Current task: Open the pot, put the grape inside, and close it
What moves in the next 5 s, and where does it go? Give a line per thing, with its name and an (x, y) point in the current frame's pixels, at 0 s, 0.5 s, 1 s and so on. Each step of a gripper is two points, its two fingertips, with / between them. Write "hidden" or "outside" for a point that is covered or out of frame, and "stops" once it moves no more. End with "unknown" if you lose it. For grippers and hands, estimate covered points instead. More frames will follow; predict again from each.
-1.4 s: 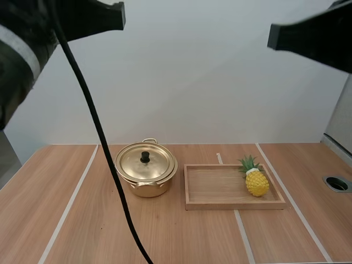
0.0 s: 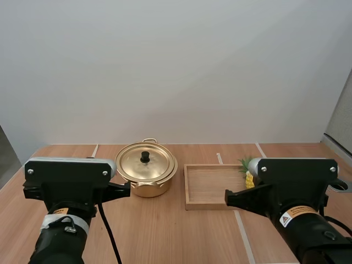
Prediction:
robot's left gripper: (90, 163)/(90, 163) (122, 196)/(122, 196) (110, 180)/(110, 180) (107, 179)/(107, 179) (100, 166)/(100, 166) (103, 167)/(103, 167) (114, 178)/(114, 178) (116, 185)/(116, 185) (117, 184)/(117, 184) (111, 171)/(111, 171) (100, 160)/(100, 160)
robot's right gripper: (259, 177)/(259, 177) (255, 186)/(255, 186) (255, 186)/(255, 186) (257, 185)/(257, 185) (257, 184)/(257, 184) (255, 187)/(255, 188) (260, 189)/(260, 189) (260, 194)/(260, 194) stops

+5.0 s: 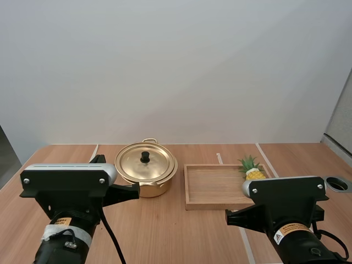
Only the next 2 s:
robot's left gripper: (100, 160)/(100, 160) (111, 171)/(111, 171) (107, 184)/(107, 184) (96, 188)/(96, 188) (95, 189)/(95, 189)

